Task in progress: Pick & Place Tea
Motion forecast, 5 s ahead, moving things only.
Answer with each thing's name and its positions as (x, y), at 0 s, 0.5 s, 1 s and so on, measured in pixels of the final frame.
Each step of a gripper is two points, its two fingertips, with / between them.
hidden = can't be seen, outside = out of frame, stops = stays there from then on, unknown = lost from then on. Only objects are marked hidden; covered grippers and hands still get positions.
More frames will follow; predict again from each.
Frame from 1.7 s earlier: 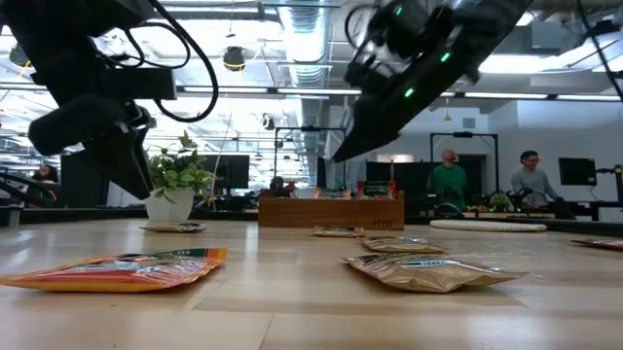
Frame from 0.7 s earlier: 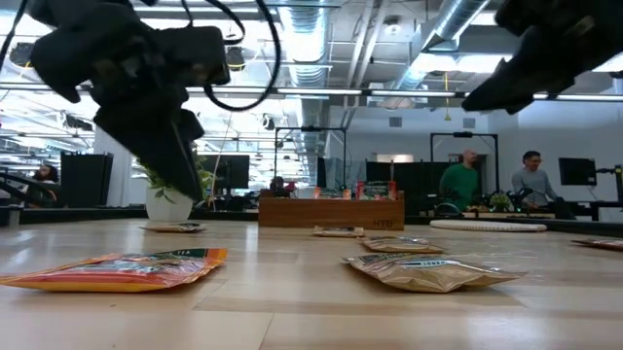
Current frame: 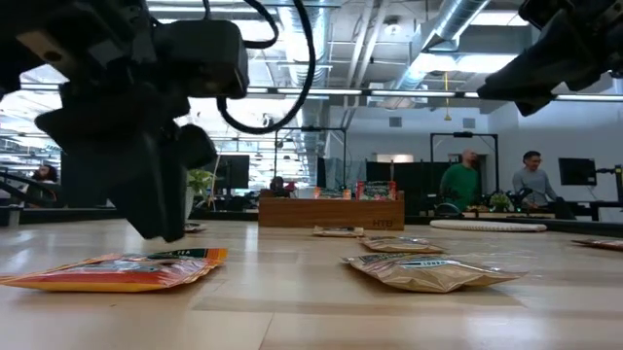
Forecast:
orange tea packet: (122, 269) (120, 269) (143, 262) (171, 254) (176, 251) (262, 182) (324, 142) (355, 126) stops
robot's left gripper: (178, 240)/(159, 237) (186, 259)/(171, 261) (187, 262)/(173, 270) (182, 264)/(176, 268) (190, 258)/(190, 258) (263, 145)/(263, 145) (333, 90)/(333, 90) (349, 96)/(349, 96) stops
robot's right gripper: (486, 85)/(478, 94) (484, 79)/(476, 88) (483, 74)/(475, 84) (483, 73)/(475, 84) (483, 73)/(475, 84) (477, 57)/(470, 68) (433, 80)/(427, 93) (373, 93)/(372, 102) (358, 92)/(359, 99) (361, 102)/(362, 104) (361, 103)/(361, 103)

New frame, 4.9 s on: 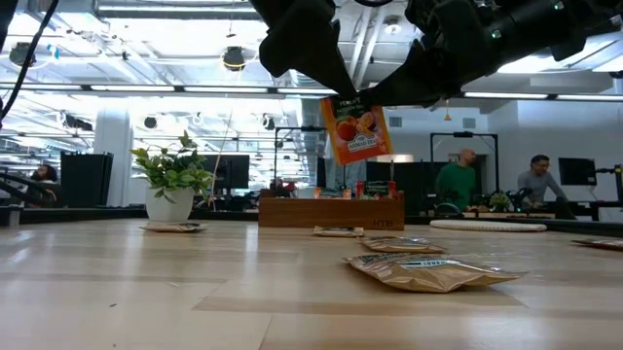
orange tea packet: (356, 127) (355, 129) (347, 131) (323, 152) (321, 188) (325, 192) (328, 196) (331, 199) stops
robot's left gripper: (353, 93)/(353, 93) (347, 93)/(347, 94) (239, 135)/(238, 143) (192, 179)/(190, 190) (172, 171)/(170, 181) (161, 160)/(159, 167) (160, 160)/(159, 166) (163, 160)/(161, 166) (162, 160)/(161, 166) (155, 166)/(153, 172) (159, 166)/(156, 172)
robot's right gripper: (361, 103)/(361, 103) (361, 103)/(361, 103) (353, 114)/(353, 114) (328, 138)/(328, 138) (325, 170)/(325, 170) (333, 178)/(333, 178) (335, 182)/(335, 182) (332, 181)/(334, 181) (330, 174)/(337, 175) (325, 166)/(327, 165) (408, 143)/(408, 143)

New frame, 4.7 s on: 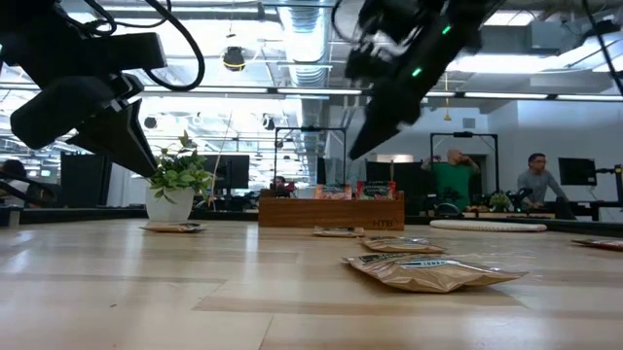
beige tea packet: (173, 227) (173, 227) (173, 227) (173, 227) (173, 227) (178, 226) (191, 220) (205, 214) (231, 196) (265, 170) (286, 167)
robot's left gripper: (155, 167)/(152, 172) (173, 167)/(171, 174) (193, 196)/(191, 200) (194, 205)/(193, 207) (189, 217)/(187, 220) (189, 225)/(187, 227) (183, 232)/(183, 232) (204, 208)/(204, 208) (246, 149)/(246, 149) (287, 117)/(287, 117) (289, 140)/(289, 140)
robot's right gripper: (348, 159)/(348, 159) (447, 144)/(447, 144) (470, 140)/(469, 141) (468, 139)/(468, 139) (465, 134)/(464, 135) (463, 131)/(462, 132) (462, 131)/(462, 131) (462, 130)/(462, 131) (460, 128)/(459, 128) (450, 114)/(450, 114) (426, 93)/(426, 93)

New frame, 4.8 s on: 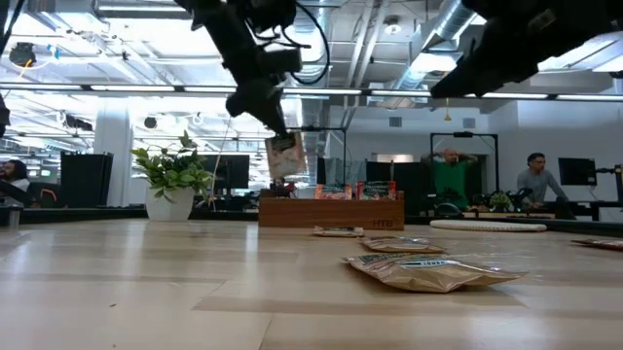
beige tea packet: (285, 155) (287, 184) (287, 208) stops
beige tea packet: (611, 244) (611, 244) (611, 244) (611, 244) (611, 244) (611, 244) (611, 244) (611, 244) (610, 243) (597, 242) (575, 241)
robot's left gripper: (286, 134)/(286, 134) (289, 149)/(289, 149) (290, 166)/(290, 166) (271, 162)/(271, 162) (250, 179)/(250, 179) (250, 186)/(250, 186) stops
robot's right gripper: (431, 95)/(431, 95) (424, 96)/(424, 97) (425, 96)/(425, 96) (448, 126)/(448, 126) (529, 197)/(529, 197) outside outside (617, 223)/(614, 222) outside (578, 249)/(578, 244) (572, 249)/(576, 245)

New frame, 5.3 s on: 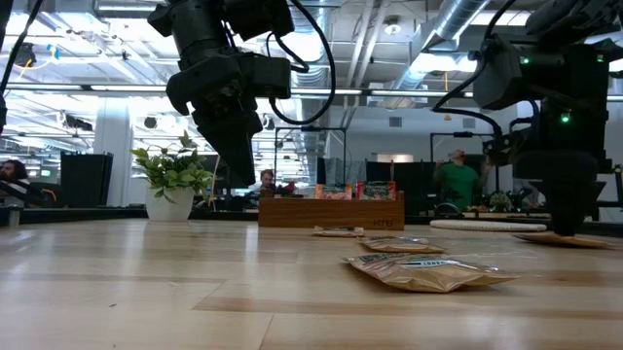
beige tea packet: (563, 240) (560, 241) (557, 242) (555, 242) (554, 242) (551, 240) (491, 237) stops
robot's right gripper: (566, 248)/(568, 246) (556, 243)/(556, 243) (538, 229)/(538, 229) (530, 218)/(530, 218) (544, 228)/(542, 223) (558, 257)/(554, 250) (535, 235)/(535, 234) (528, 234)/(527, 233) (505, 233)/(508, 230) (512, 258)/(516, 252) (506, 245)/(506, 245)

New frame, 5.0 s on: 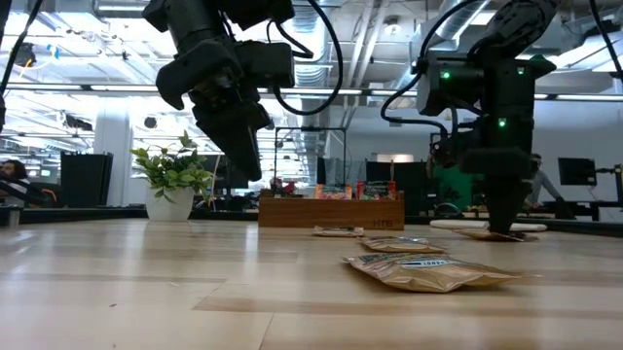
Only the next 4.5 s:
beige tea packet: (493, 234) (487, 216) (428, 133) (406, 113) (399, 112) (393, 112) (386, 112) (378, 112) (377, 115) (359, 145)
robot's left gripper: (258, 179)/(258, 179) (287, 164)/(287, 164) (322, 139)/(322, 139) (357, 99)/(357, 99) (368, 86)/(368, 86) (367, 88)/(367, 88) (370, 84)/(374, 74) (374, 103)/(380, 95) (378, 95)/(379, 93) (362, 119)/(362, 119)
robot's right gripper: (506, 245)/(506, 245) (487, 211)/(487, 211) (433, 129)/(433, 129) (413, 108)/(413, 108) (397, 107)/(397, 107) (397, 108)/(397, 108) (394, 105)/(394, 105) (389, 101)/(389, 101) (389, 101)/(389, 101) (394, 107)/(394, 106)

